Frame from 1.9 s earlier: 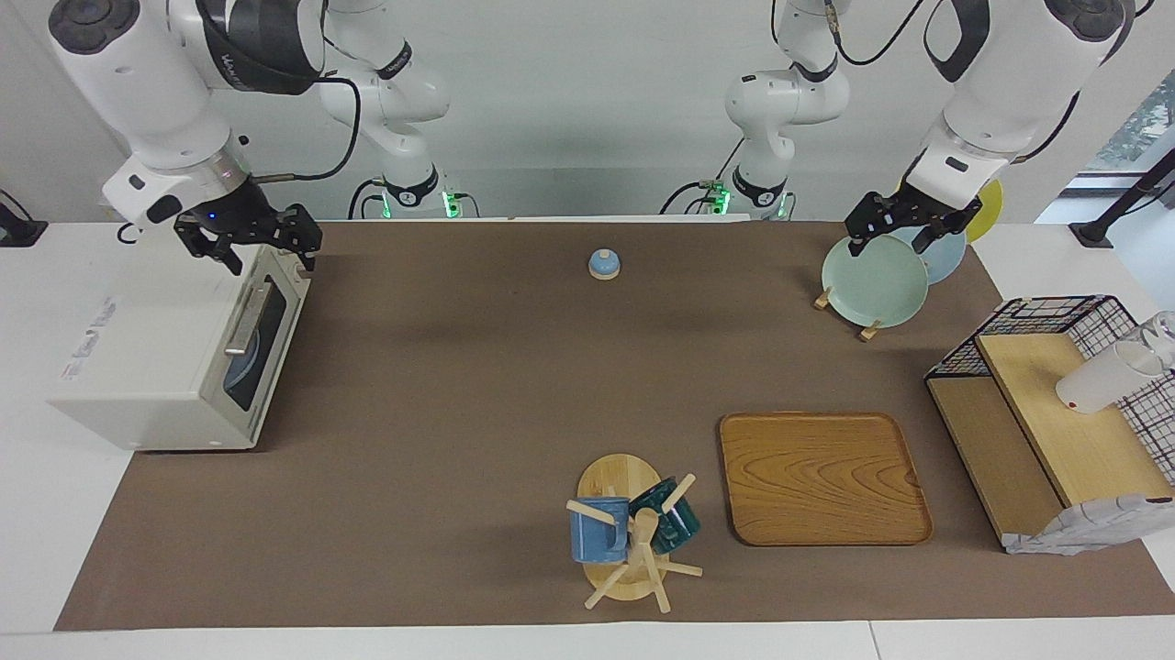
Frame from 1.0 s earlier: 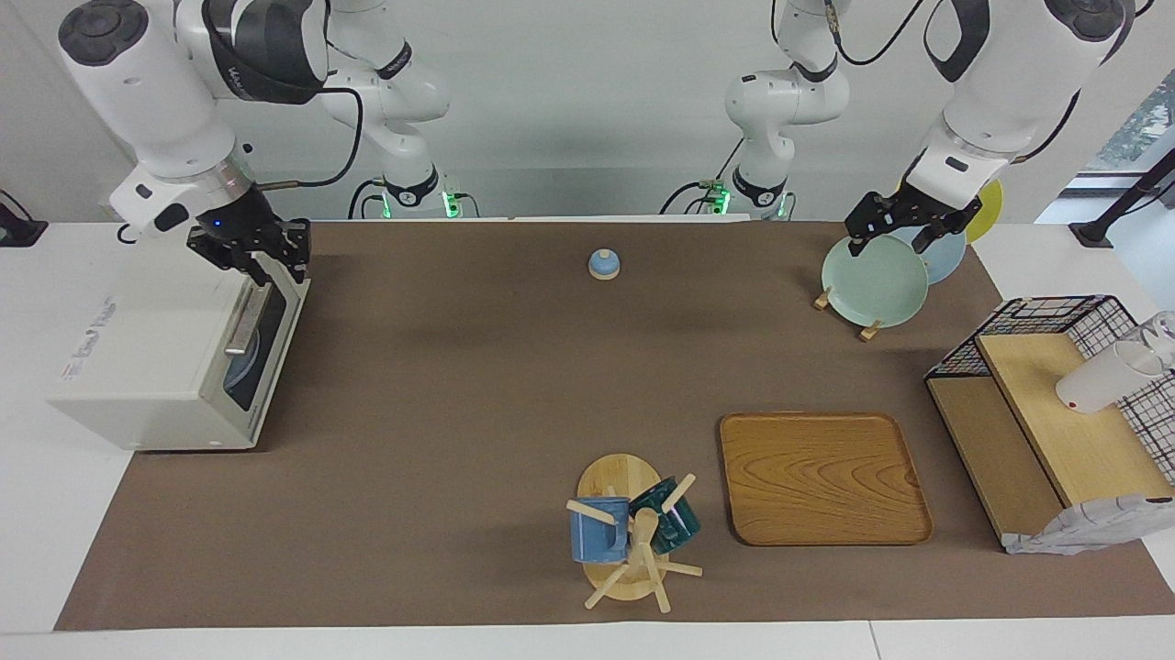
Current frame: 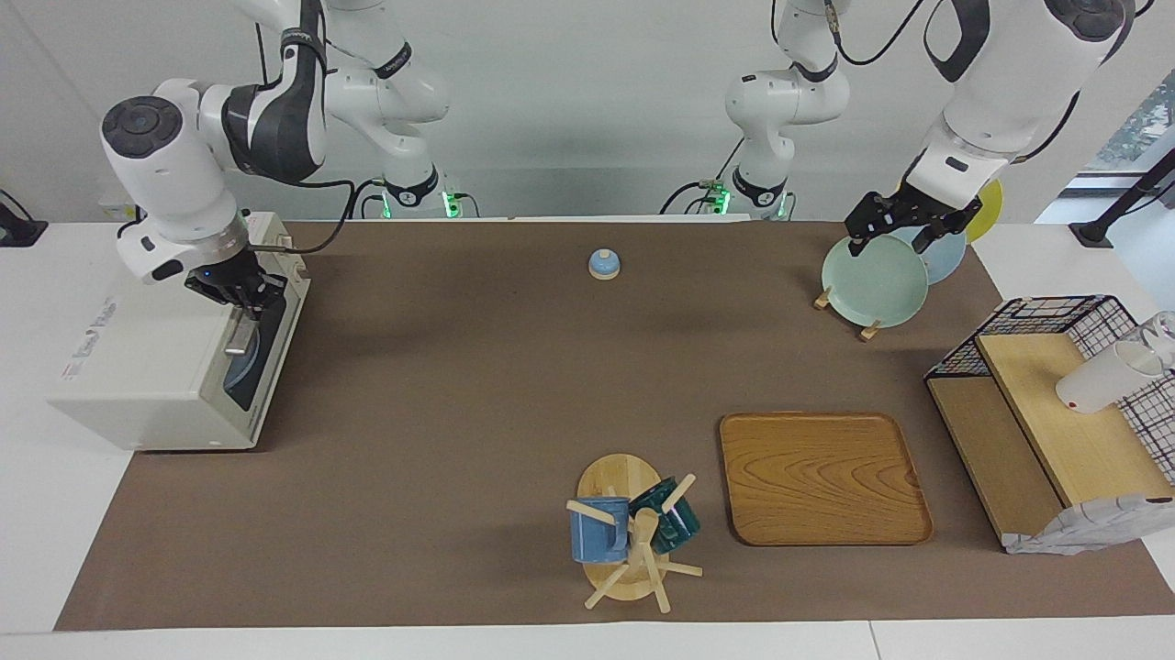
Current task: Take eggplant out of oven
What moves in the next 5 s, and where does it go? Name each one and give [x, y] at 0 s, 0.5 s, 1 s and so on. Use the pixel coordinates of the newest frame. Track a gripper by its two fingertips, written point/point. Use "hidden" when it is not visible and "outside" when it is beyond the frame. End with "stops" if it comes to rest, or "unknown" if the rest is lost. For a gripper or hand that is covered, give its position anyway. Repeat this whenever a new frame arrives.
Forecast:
toaster oven door with glass window: [266, 346] [267, 347] [279, 348] [312, 360] [319, 369] stops
light blue plate: [231, 358] [231, 358] [231, 358] [245, 356] [259, 357] [264, 358] [264, 358] [265, 358] [267, 359] [282, 359] [387, 349]
dark purple eggplant: hidden hidden hidden [234, 351] [246, 357] [248, 358] [248, 358] [248, 358] [251, 360] [266, 360] [372, 347]
robot's right gripper: [255, 316]/[255, 316] [256, 321]/[257, 321] [300, 332]/[300, 332] [359, 369]/[360, 369] [374, 381]/[374, 381] [386, 366]/[395, 367] [315, 349]/[345, 352] [313, 354]/[340, 357] [319, 355]/[336, 355] [335, 352]/[338, 352] [435, 331]/[437, 331]

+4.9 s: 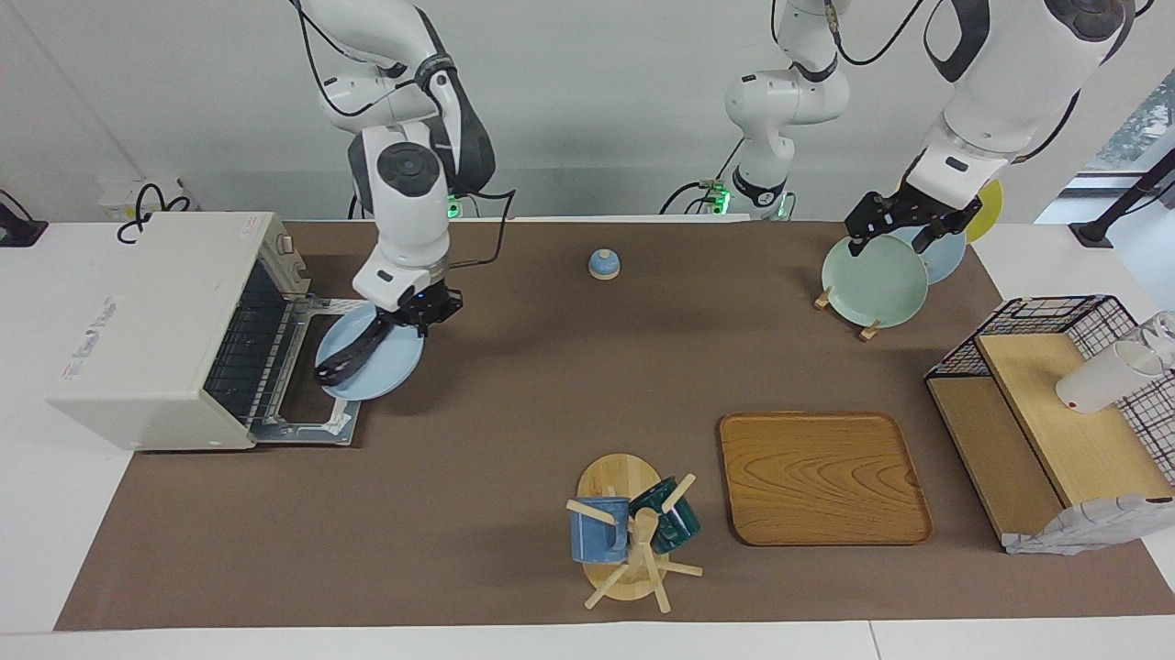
toaster oven door with glass window: [319, 370] [319, 370] [319, 370] [319, 370] [319, 370] [319, 370] [319, 370] [319, 370] [319, 370] [304, 357] [270, 346]
light blue plate: [369, 352] [504, 331] [582, 343] [623, 353] [635, 357] stops
dark purple eggplant: [354, 350] [487, 327] [565, 336] [606, 345] [624, 350] [632, 354] [633, 354] [633, 354] [630, 358] stops
robot's left gripper: [858, 250]/[918, 246] [858, 250]/[918, 246] [878, 256]/[937, 250] [881, 257]/[941, 251] [882, 258]/[941, 252] [867, 264]/[925, 261] [724, 312]/[781, 322] [631, 334]/[679, 351] [614, 346]/[658, 364] [610, 349]/[653, 367] [623, 359]/[646, 368]
robot's right gripper: [420, 335]/[421, 334] [547, 311]/[548, 311] [634, 352]/[635, 352] [683, 343]/[684, 343] [664, 355]/[685, 354] [530, 377]/[530, 377] [429, 381]/[430, 381] [392, 384]/[392, 384] [371, 381]/[371, 381] [343, 349]/[344, 349] [268, 321]/[269, 321]

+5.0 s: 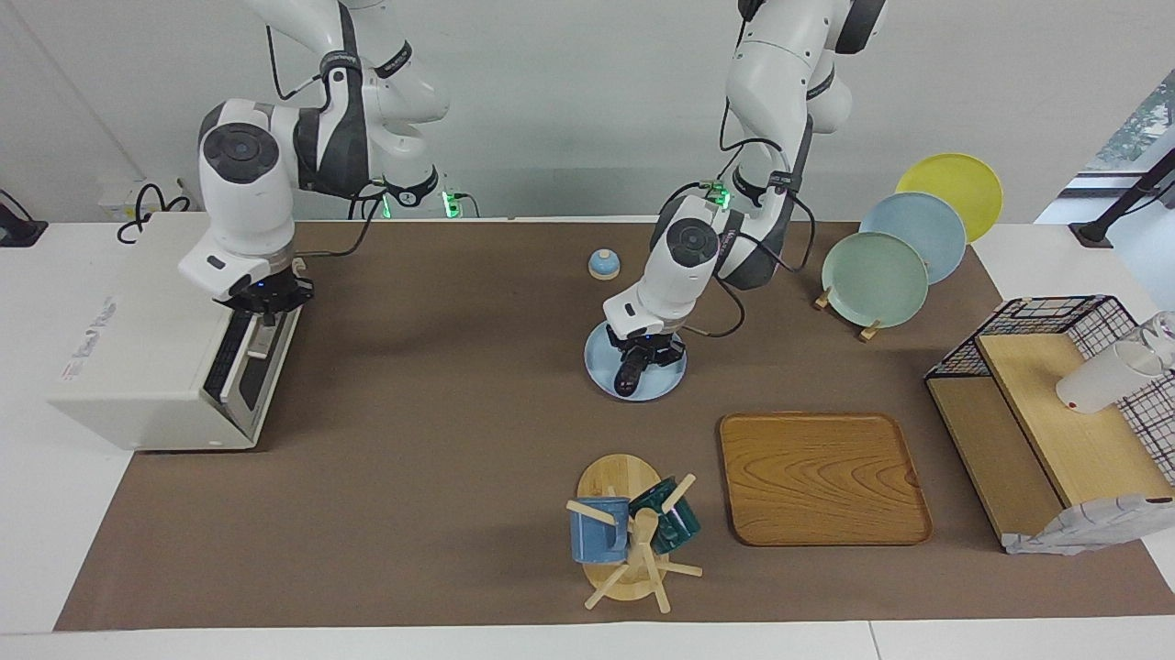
dark purple eggplant: [632, 367] [692, 375] [765, 396] [830, 445] [839, 484] stops
robot's left gripper: [623, 359]/[646, 368] [654, 364]/[670, 369] [763, 384]/[779, 386] [824, 442]/[840, 441] [824, 480]/[839, 478] [825, 481]/[863, 476] [892, 399]/[943, 390] [905, 271]/[963, 264] [853, 255]/[911, 250] [843, 239]/[903, 236] [853, 243]/[911, 238]
robot's right gripper: [268, 321]/[269, 321] [265, 282]/[266, 282] [264, 256]/[272, 255] [251, 253]/[310, 248] [254, 251]/[323, 246] [248, 253]/[316, 250] stops

